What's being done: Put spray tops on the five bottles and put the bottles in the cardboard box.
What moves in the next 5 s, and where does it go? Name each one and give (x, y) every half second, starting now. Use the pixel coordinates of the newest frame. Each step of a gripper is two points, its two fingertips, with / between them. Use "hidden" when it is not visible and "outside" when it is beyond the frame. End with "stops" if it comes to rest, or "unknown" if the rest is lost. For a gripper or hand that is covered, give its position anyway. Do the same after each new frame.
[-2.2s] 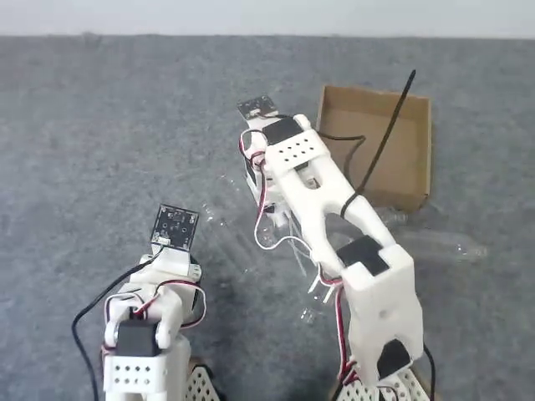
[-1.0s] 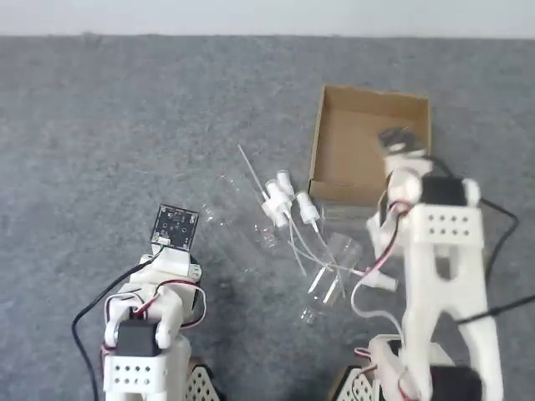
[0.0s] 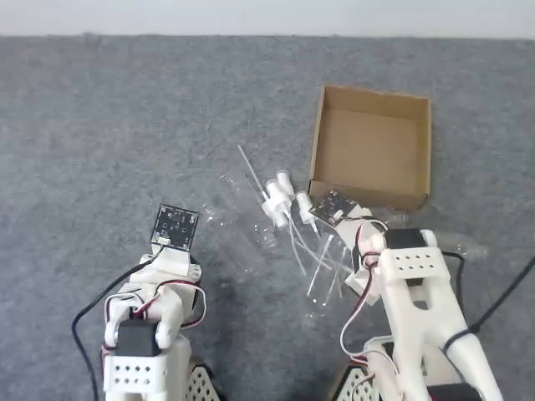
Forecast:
white spray top with tube: (359, 275) (357, 277) (379, 263) (380, 203) (287, 204) (284, 216) (281, 229) (280, 233) stops
white spray top with tube: (313, 221) (315, 221) (324, 219) (325, 225) hidden hidden (325, 225) stops
clear plastic bottle: (328, 277) (324, 278) (326, 279) (346, 287) stops
clear plastic bottle: (364, 217) (364, 217) (375, 218) (380, 220) hidden hidden (380, 220) stops
right gripper: (355, 283)/(371, 269) (357, 286)/(368, 276) (384, 280)/(396, 271) (386, 234)/(401, 226) (296, 231)/(310, 223) (340, 221)/(357, 215) (385, 211)/(404, 207) (434, 218)/(448, 229) (458, 234)/(475, 248) (467, 249)/(493, 258) (474, 258)/(503, 259)

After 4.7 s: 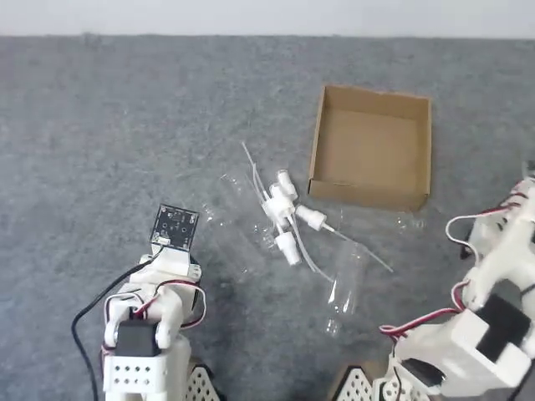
clear plastic bottle: hidden hidden hidden hidden hidden (482, 260) (471, 257) stops
left gripper: (178, 246)/(186, 248) (178, 246)/(186, 248) (178, 246)/(186, 248) (178, 246)/(186, 248) (178, 246)/(186, 248) (178, 246)/(186, 248) (163, 239)/(171, 242) (125, 219)/(134, 226) (250, 176)/(264, 182) (260, 189)/(280, 192) (269, 198)/(290, 199)
right gripper: (471, 254)/(499, 261) (476, 260)/(504, 258) (481, 266)/(510, 255) (483, 267)/(511, 252) (483, 264)/(511, 251) (478, 257)/(505, 246) (469, 250)/(496, 243) (467, 253)/(495, 247) (470, 254)/(497, 248) (482, 256)/(509, 250) (488, 257)/(515, 251)

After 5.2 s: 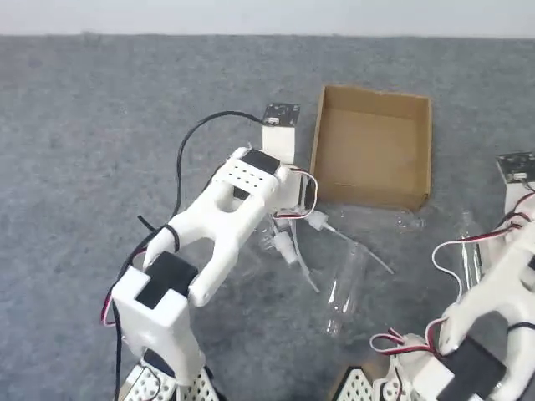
white spray top with tube: (289, 220) (282, 221) hidden hidden (158, 232) (166, 233) (162, 227) (160, 226) (166, 239) (170, 242) (165, 215)
left gripper: (273, 200)/(293, 200) (261, 183)/(275, 185) (212, 136)/(227, 140) (135, 206)/(150, 210) (156, 211)/(170, 216) (166, 209)/(182, 214) (161, 207)/(182, 213) (159, 201)/(174, 205) (164, 200)/(180, 203) (169, 196)/(185, 197) (161, 173)/(180, 175)
right gripper: (489, 257)/(516, 251) (487, 257)/(514, 251) (482, 255)/(509, 249) (466, 247)/(493, 240) (465, 247)/(492, 240) (463, 247)/(492, 240) (463, 247)/(492, 240) (461, 247)/(491, 239) (456, 246)/(489, 238) (448, 242)/(484, 235) (406, 232)/(440, 221)

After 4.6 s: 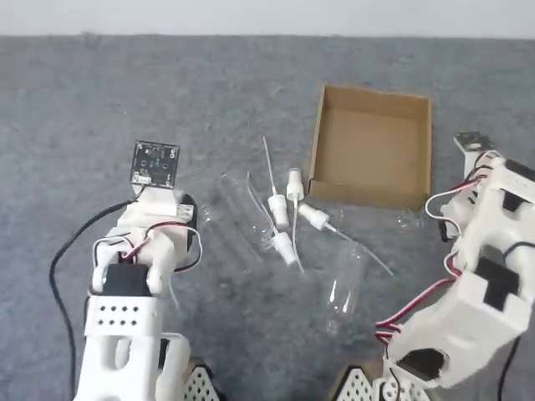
white spray top with tube: (171, 243) (164, 208) (157, 174) (144, 137) (125, 99) (162, 105) (177, 116) (189, 124) (215, 143) (226, 155) (237, 168)
clear plastic bottle: (468, 253) hidden hidden hidden (255, 210) (245, 222) (248, 226) (248, 226) (248, 226) (251, 221) (254, 213)
left gripper: (171, 195)/(186, 196) (158, 168)/(178, 169) (146, 141)/(170, 142) (128, 110)/(157, 109) (102, 72)/(137, 63) (142, 77)/(173, 68) (159, 87)/(189, 82) (173, 97)/(202, 92) (202, 117)/(229, 114) (214, 130)/(240, 131) (226, 146)/(251, 149)
right gripper: (446, 241)/(483, 234) (396, 229)/(429, 218) (346, 217)/(376, 202) (294, 206)/(321, 186) (238, 207)/(264, 180) (217, 220)/(242, 192) (220, 225)/(244, 198) (220, 225)/(244, 198) (219, 224)/(243, 197) (222, 217)/(246, 191) (227, 208)/(253, 181)

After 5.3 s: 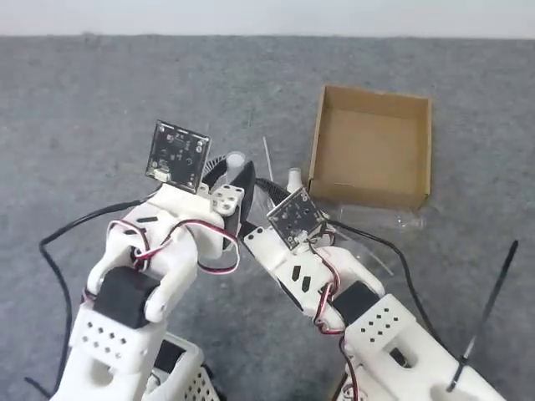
white spray top with tube: (238, 176) (244, 180) (245, 181) (246, 182) (271, 145) (265, 121) (247, 145) (289, 119) (338, 75) (351, 62) (352, 64)
clear plastic bottle: (255, 211) (255, 210) (255, 210) (255, 210) (275, 177) (271, 158) (256, 180) (294, 152) (339, 107) (351, 93) (351, 94)
left gripper: (227, 156)/(252, 160) (226, 154)/(259, 161) (184, 124)/(223, 132) (190, 134)/(226, 140) (189, 164)/(225, 169) (204, 186)/(246, 198) (204, 185)/(256, 202) (202, 185)/(260, 203) (201, 186)/(231, 194) (201, 187)/(207, 188) (202, 188)/(208, 189)
right gripper: (227, 206)/(255, 179) (229, 202)/(258, 177) (229, 201)/(257, 178) (230, 202)/(258, 181) (249, 166)/(284, 145) (242, 142)/(279, 120) (222, 162)/(261, 137) (262, 132)/(303, 111) (315, 90)/(355, 77) (331, 78)/(368, 71) (332, 80)/(368, 74)

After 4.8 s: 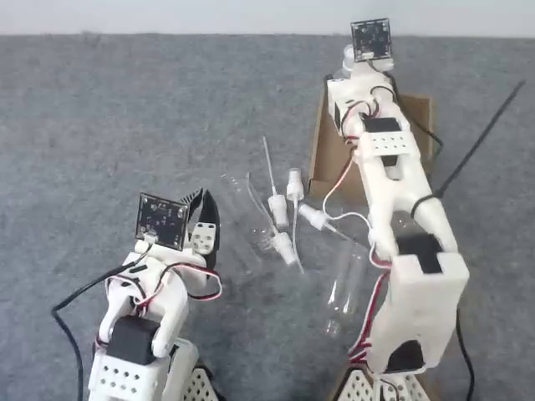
right gripper: (332, 79)/(368, 73) (332, 81)/(367, 76) (332, 84)/(367, 79) (332, 84)/(367, 79) (332, 84)/(368, 79) (331, 86)/(373, 80) (331, 74)/(378, 69) (345, 51)/(393, 46) (359, 63)/(407, 58) (367, 130)/(406, 119) (358, 212)/(387, 195)

